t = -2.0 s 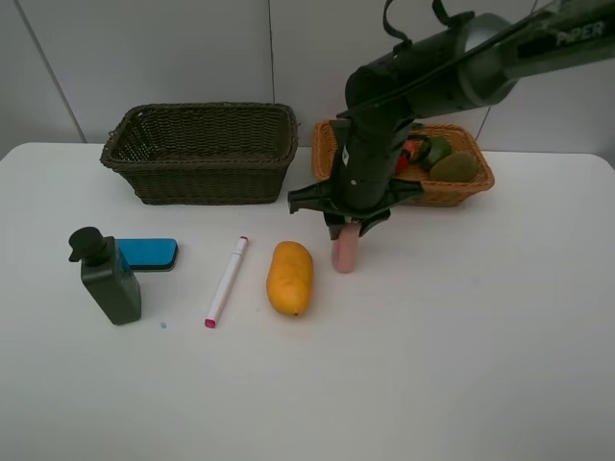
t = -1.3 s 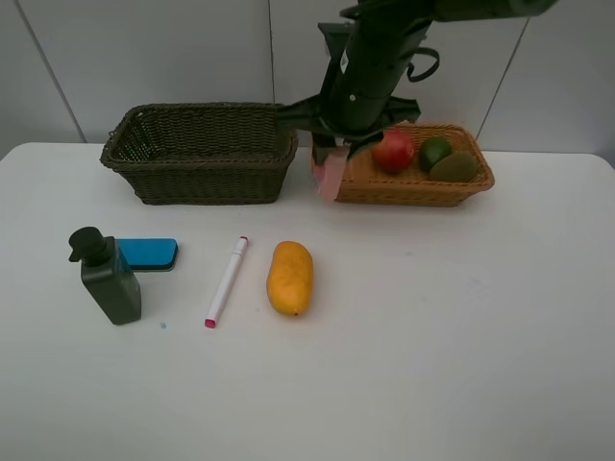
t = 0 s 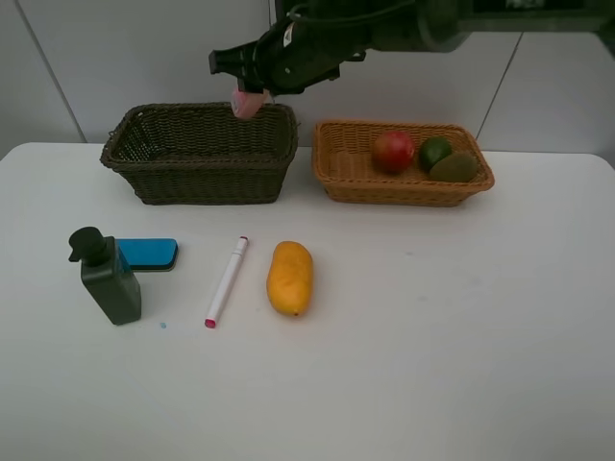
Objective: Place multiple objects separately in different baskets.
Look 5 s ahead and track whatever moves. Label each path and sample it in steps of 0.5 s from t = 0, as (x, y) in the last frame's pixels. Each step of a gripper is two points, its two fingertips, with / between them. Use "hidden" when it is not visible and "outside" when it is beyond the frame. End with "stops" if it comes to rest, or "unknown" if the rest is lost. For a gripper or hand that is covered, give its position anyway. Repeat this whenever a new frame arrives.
pink bottle with white cap: (253, 100) (250, 136) (251, 136) (259, 144) (258, 153) (255, 158) stops
right gripper: (240, 95)/(265, 92) (237, 133)/(261, 133) (237, 133)/(262, 132) (231, 132)/(276, 129) (231, 116)/(282, 108) (234, 89)/(283, 71) (266, 92)/(296, 80) (370, 141)/(423, 137) (526, 192)/(594, 123) outside outside

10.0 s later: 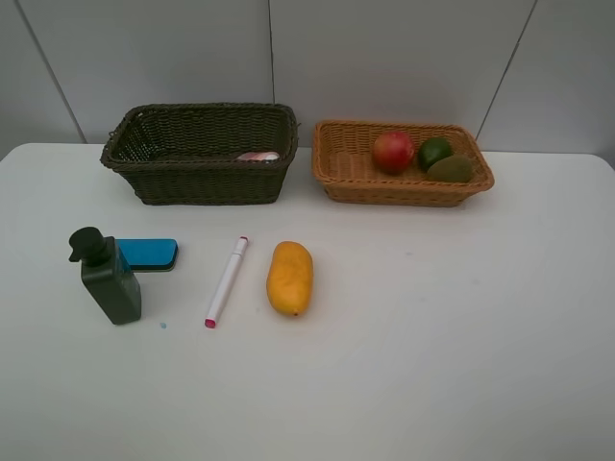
left gripper: outside outside (0, 252)/(47, 224) (11, 250)/(91, 221) (48, 253)/(120, 222) (67, 272)/(137, 246) (63, 283)/(133, 260) (69, 288)/(137, 267) (75, 285)/(133, 266) (85, 280)/(121, 266) (90, 272)/(123, 260)

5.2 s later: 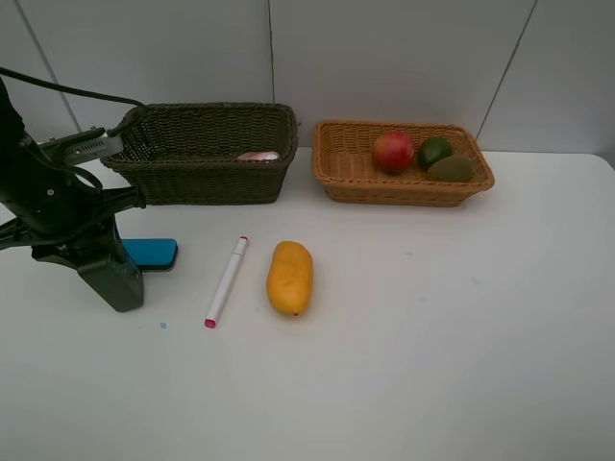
dark green pump bottle: (106, 268) (103, 256) (95, 181) (116, 109) (143, 102) (151, 123) (155, 146) (157, 153) stops
left gripper: (91, 269)/(124, 257) (86, 257)/(122, 246) (76, 182)/(113, 169) (99, 112)/(132, 100) (130, 105)/(158, 96) (131, 118)/(168, 108) (128, 130)/(175, 118) (124, 128)/(179, 115) (119, 114)/(176, 105) (127, 104)/(187, 99) (164, 132)/(230, 123)

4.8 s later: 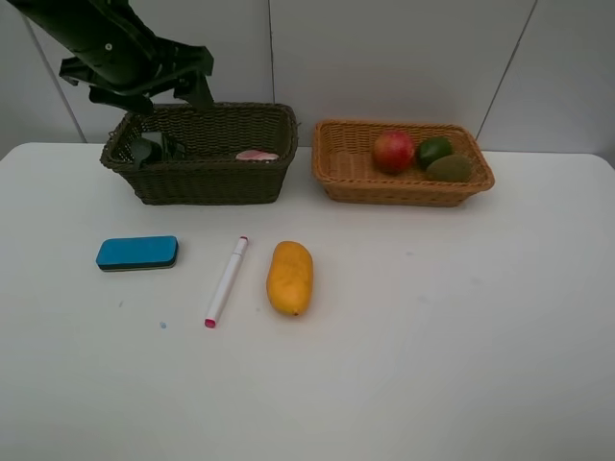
yellow mango: (290, 278) (290, 278) (290, 278) (290, 278) (290, 278) (290, 278) (291, 278) (291, 279) (296, 271) (304, 257) (303, 252)
left gripper: (149, 112)/(210, 107) (186, 160)/(259, 147) (248, 226)/(320, 205) (256, 256)/(324, 243) (260, 267)/(325, 259) (263, 282)/(325, 276) (263, 291)/(322, 286) (262, 295)/(321, 290) (268, 288)/(324, 283) (279, 274)/(330, 269) (278, 269)/(329, 265)

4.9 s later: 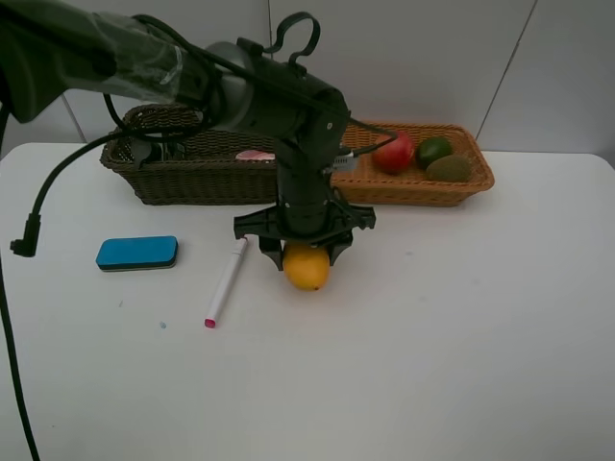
yellow mango: (306, 253) (290, 251) (295, 187) (355, 104) (367, 93) (366, 100) (359, 148) (354, 156) stops
left gripper: (281, 270)/(332, 265) (264, 267)/(315, 265) (267, 201)/(323, 199) (336, 118)/(381, 120) (349, 106)/(391, 108) (348, 110)/(390, 113) (337, 131)/(391, 132) (335, 133)/(393, 134) (331, 116)/(388, 122) (296, 129)/(355, 135) (242, 186)/(304, 186)

